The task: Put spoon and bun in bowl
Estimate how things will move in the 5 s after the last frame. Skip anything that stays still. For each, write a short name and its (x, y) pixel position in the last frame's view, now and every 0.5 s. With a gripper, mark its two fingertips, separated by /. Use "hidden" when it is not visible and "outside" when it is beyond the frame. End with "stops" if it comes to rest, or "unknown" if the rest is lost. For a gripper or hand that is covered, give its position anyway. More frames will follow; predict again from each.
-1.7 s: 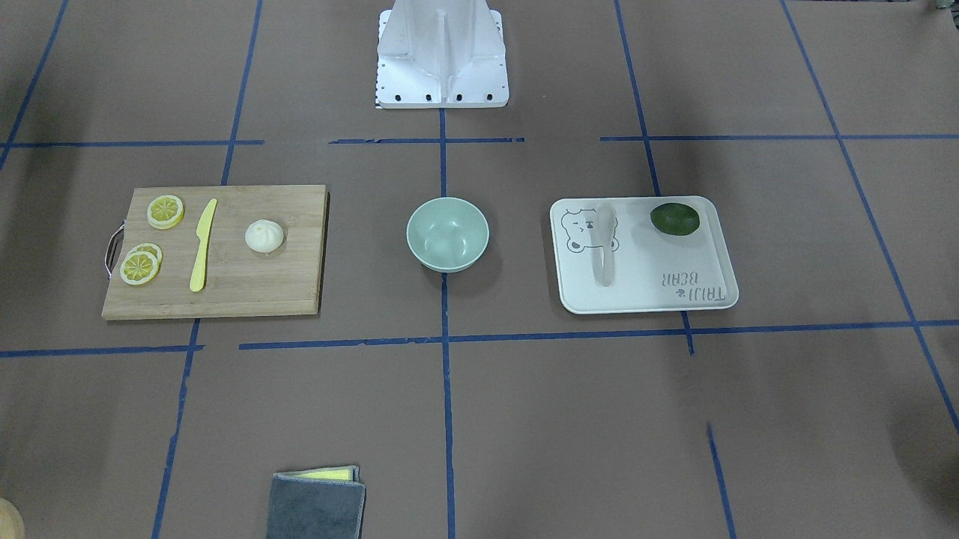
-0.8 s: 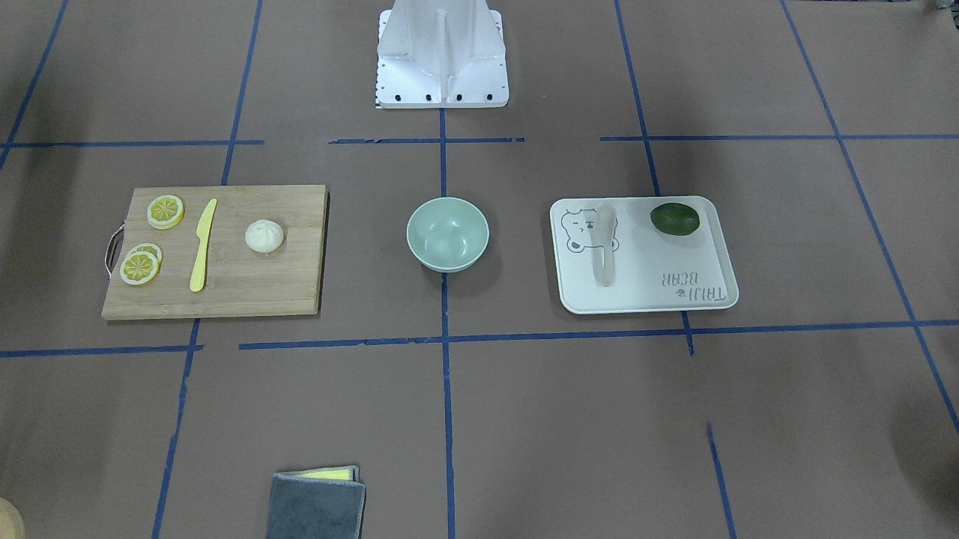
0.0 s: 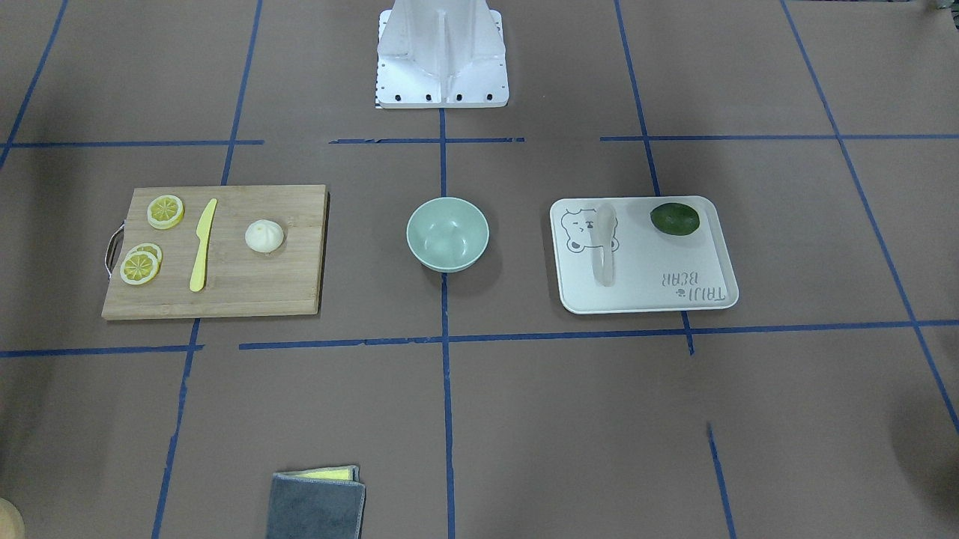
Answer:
white spoon: (605, 241) (605, 241) (605, 241) (605, 241) (605, 241) (605, 241) (605, 241) (600, 242) (572, 243) (515, 243) (468, 245)
robot's left gripper: outside outside/(892, 203) (810, 239)/(751, 211) (722, 244)/(667, 223) (653, 260)/(603, 252) (629, 259)/(594, 256) (619, 261)/(595, 259) (604, 260)/(595, 259) (584, 264)/(574, 264) (528, 257)/(519, 260) (478, 253)/(469, 257)

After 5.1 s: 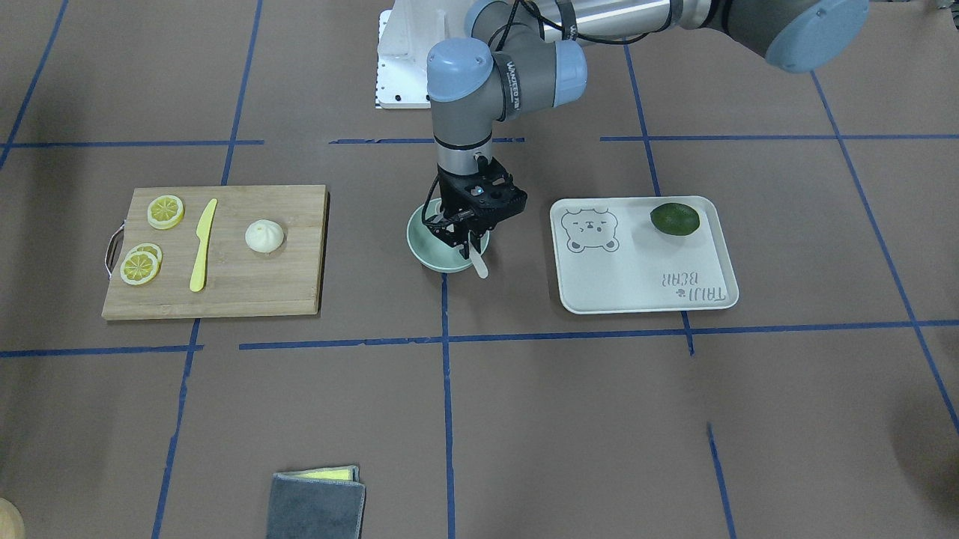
robot's left gripper: (476, 253)/(467, 257) (479, 249)/(460, 255) (524, 225)/(471, 228) (638, 257)/(576, 245) (859, 282)/(785, 259) outside/(940, 235) outside outside stops
robot's right gripper: outside outside outside outside outside (80, 224)/(7, 243) (190, 205)/(125, 221) (246, 209)/(185, 219) (274, 217)/(216, 227) (284, 230)/(228, 240) (288, 234)/(237, 243)

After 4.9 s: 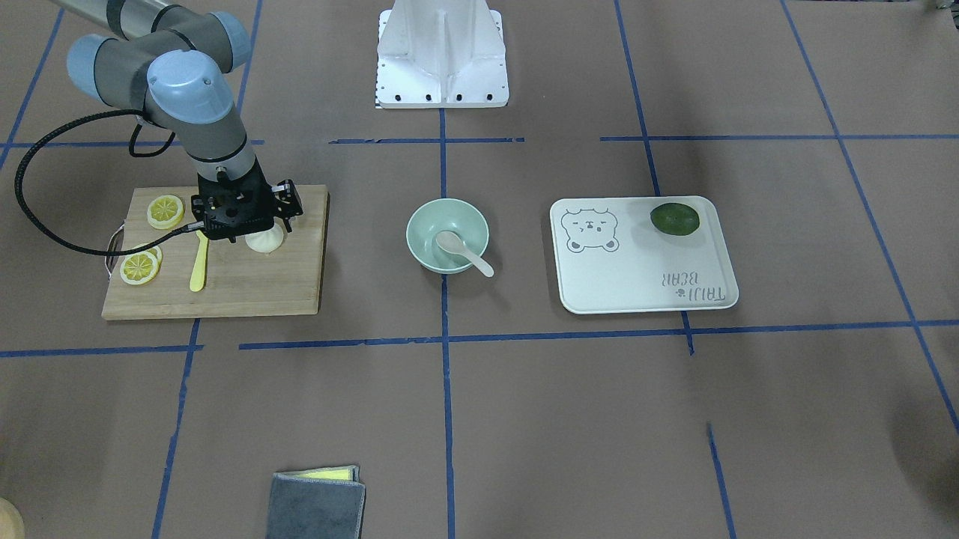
white round bun: (265, 237) (267, 237) (292, 232) (370, 224) (442, 237) (440, 240) stops
robot's right gripper: (287, 234)/(235, 243) (277, 240)/(261, 243) (289, 237)/(285, 238) (372, 226)/(369, 226) (444, 242)/(441, 242) (450, 246)/(445, 245) (461, 247)/(428, 245) (386, 265)/(324, 269) (163, 286)/(89, 304) outside outside

